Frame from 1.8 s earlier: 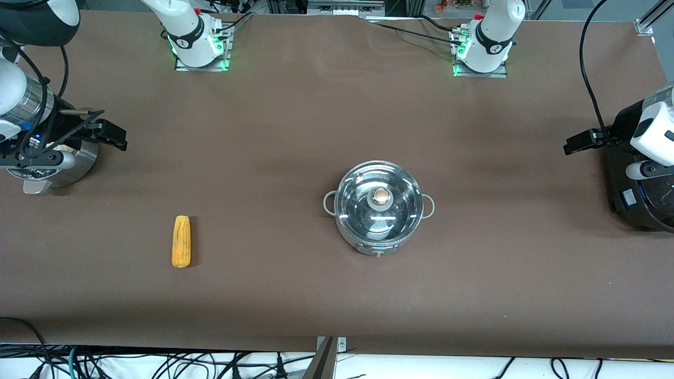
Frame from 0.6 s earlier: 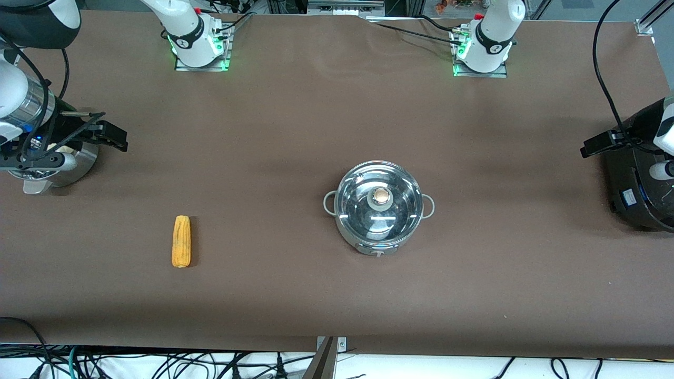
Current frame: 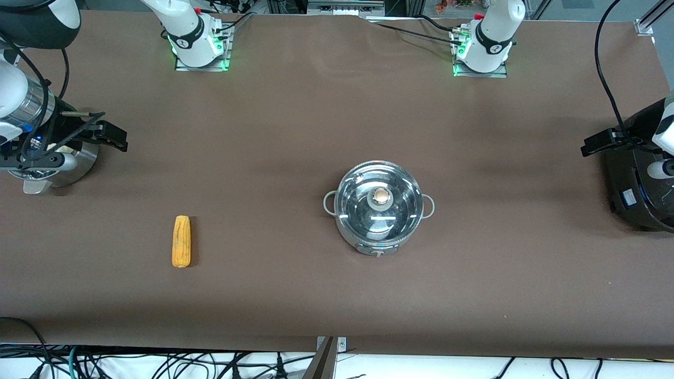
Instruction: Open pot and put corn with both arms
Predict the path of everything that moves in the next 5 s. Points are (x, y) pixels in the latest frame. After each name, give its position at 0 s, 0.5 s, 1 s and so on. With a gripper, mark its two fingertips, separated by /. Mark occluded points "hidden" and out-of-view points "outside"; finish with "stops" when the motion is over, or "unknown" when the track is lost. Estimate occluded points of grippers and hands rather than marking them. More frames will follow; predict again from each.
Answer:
yellow corn cob: (181, 241) (181, 241) (181, 241) (181, 241) (181, 241) (178, 243) (179, 243) (180, 243) (168, 238) (145, 223) (135, 210)
robot's left gripper: (584, 152)/(625, 146) (584, 151)/(625, 146) (583, 151)/(624, 145) (576, 154)/(615, 149) (572, 148)/(607, 142) (527, 152)/(561, 146) (431, 148)/(468, 148) (380, 165)/(414, 167) (363, 186)/(396, 186) (366, 201)/(397, 200) (366, 204)/(395, 203)
robot's right gripper: (82, 147)/(123, 148) (82, 147)/(123, 148) (97, 170)/(135, 171) (138, 221)/(170, 221) (152, 240)/(180, 238) (163, 243)/(191, 240) (167, 245)/(194, 242) (175, 246)/(188, 244) (170, 243)/(180, 242) (136, 224)/(148, 222) (118, 203)/(131, 201)

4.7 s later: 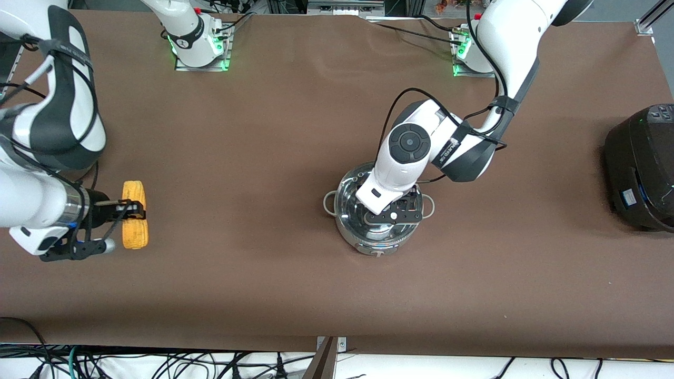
yellow corn cob: (134, 215) (136, 205) (138, 196) (142, 192) (156, 191) (196, 189) (271, 188) (339, 196) (368, 200) (376, 203) (383, 205)
glass pot lid with knob: (379, 200) (379, 200) (379, 200) (379, 200) (391, 198) (436, 199) (500, 203) (527, 196) (516, 200) (509, 206) (510, 207)
robot's left gripper: (366, 203)/(396, 203) (365, 204)/(395, 203) (366, 199)/(395, 199) (370, 197)/(389, 197) (375, 195)/(391, 195) (427, 196)/(445, 193) (503, 200)/(522, 200) (523, 186)/(541, 188) (514, 197)/(528, 198) (509, 202)/(524, 202) (520, 205)/(548, 206)
robot's right gripper: (130, 217)/(143, 215) (116, 197)/(129, 194) (134, 195)/(147, 192) (136, 195)/(149, 192) (151, 194)/(164, 192) (179, 192)/(190, 190) (273, 189)/(284, 189) (337, 199)/(347, 199) (367, 202)/(377, 201) (372, 204)/(381, 203) (375, 204)/(385, 203)

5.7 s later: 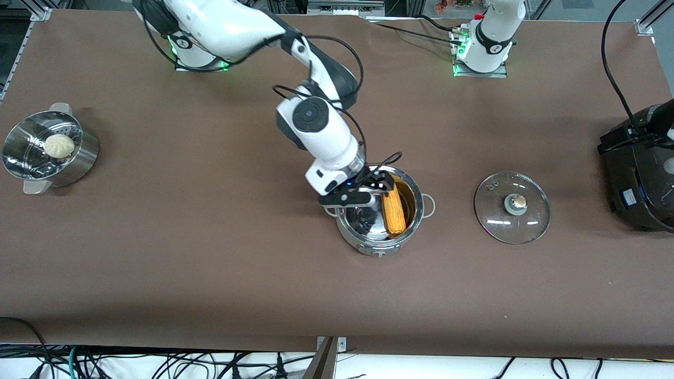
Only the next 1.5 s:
robot's left gripper: (601, 150)/(643, 144) (617, 142)/(658, 134) (600, 140)/(644, 135) (596, 140)/(640, 136)
robot's right gripper: (353, 194)/(384, 193) (204, 184)/(242, 181) (97, 180)/(139, 185) (44, 144)/(83, 157)

